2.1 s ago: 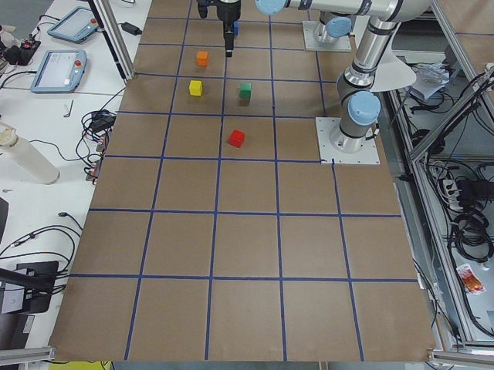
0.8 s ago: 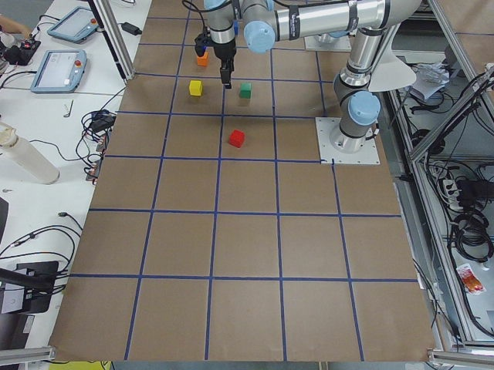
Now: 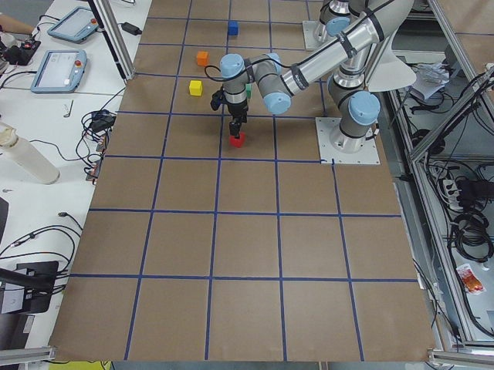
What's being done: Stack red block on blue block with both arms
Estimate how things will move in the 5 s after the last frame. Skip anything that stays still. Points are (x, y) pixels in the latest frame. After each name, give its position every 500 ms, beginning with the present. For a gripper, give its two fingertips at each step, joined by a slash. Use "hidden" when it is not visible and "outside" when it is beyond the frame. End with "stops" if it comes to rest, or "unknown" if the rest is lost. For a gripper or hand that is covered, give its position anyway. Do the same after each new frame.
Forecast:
red block: (236, 139) (236, 139) (236, 139) (233, 121) (228, 99) (223, 77) (223, 72) (225, 73) stops
robot's left gripper: (238, 138)/(244, 123) (238, 143)/(245, 128) (236, 144)/(243, 131) (233, 139)/(237, 131) (224, 112)/(226, 103) (224, 79)/(223, 71) (226, 76)/(226, 68) (228, 78)/(227, 67) (220, 75)/(221, 61) (217, 75)/(218, 58) (224, 54)/(225, 39)
robot's right gripper: (241, 1)/outside (242, 1)/outside (242, 1)/outside (242, 1)/outside (242, 2)/outside (242, 2)/outside (242, 2)/outside (242, 2)/outside (238, 2)/outside (233, 13)/(233, 3) (226, 37)/(226, 26)

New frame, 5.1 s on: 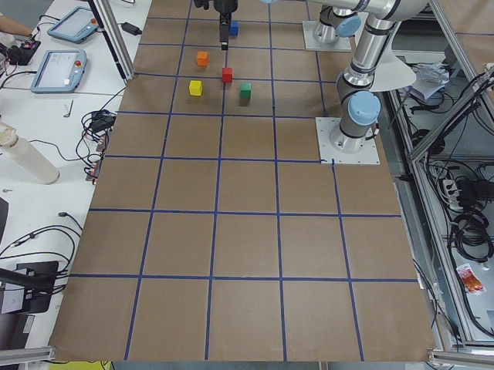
red block: (227, 75) (227, 75) (227, 75) (227, 73) (227, 69) (227, 64) (223, 34) (220, 15) hidden hidden hidden
robot's left gripper: (225, 51)/(226, 35) (229, 55)/(231, 39) stops
robot's right gripper: (226, 42)/(225, 31) (227, 63)/(226, 52) (230, 73)/(228, 62) (229, 77)/(227, 66) (230, 80)/(229, 71) (229, 68)/(229, 62) (223, 37)/(223, 31) (225, 14)/(225, 9) (232, 11)/(232, 6) (234, 16)/(233, 11) (236, 21)/(236, 16)

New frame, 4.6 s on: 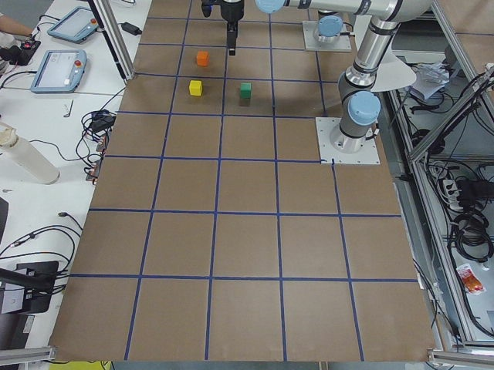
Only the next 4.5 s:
robot's right gripper: (234, 17)/(234, 12) (237, 21)/(236, 16) (237, 22)/(236, 17) (237, 22)/(237, 17) (237, 22)/(236, 15) (234, 13)/(234, 4) outside outside stops

